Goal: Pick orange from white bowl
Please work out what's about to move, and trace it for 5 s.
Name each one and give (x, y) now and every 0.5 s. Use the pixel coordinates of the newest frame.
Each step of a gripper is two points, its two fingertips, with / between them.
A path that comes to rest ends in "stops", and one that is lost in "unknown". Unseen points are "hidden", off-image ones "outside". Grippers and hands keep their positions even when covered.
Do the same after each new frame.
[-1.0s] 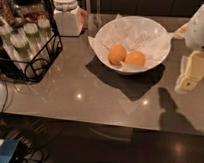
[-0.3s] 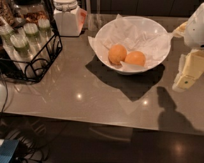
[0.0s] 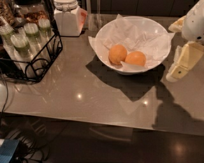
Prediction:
robot gripper with yellow fingers: (171, 79)/(170, 29) (164, 66)/(165, 22) (158, 60)/(163, 19) (153, 58)/(161, 21) (149, 57)/(156, 24) (144, 56)/(151, 27) (140, 58)/(145, 33) (137, 59)/(142, 39) (132, 62)/(137, 47) (130, 64)/(135, 51) (128, 65)/(133, 52)

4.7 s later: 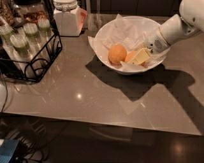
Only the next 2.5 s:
orange: (135, 60) (135, 60) (134, 59) (134, 57) (135, 53) (136, 50)
robot gripper with yellow fingers: (129, 65)/(134, 52) (128, 65)/(133, 52) (128, 65)/(132, 52) (126, 64)/(131, 50) (127, 60)/(132, 43) (129, 58)/(134, 39)

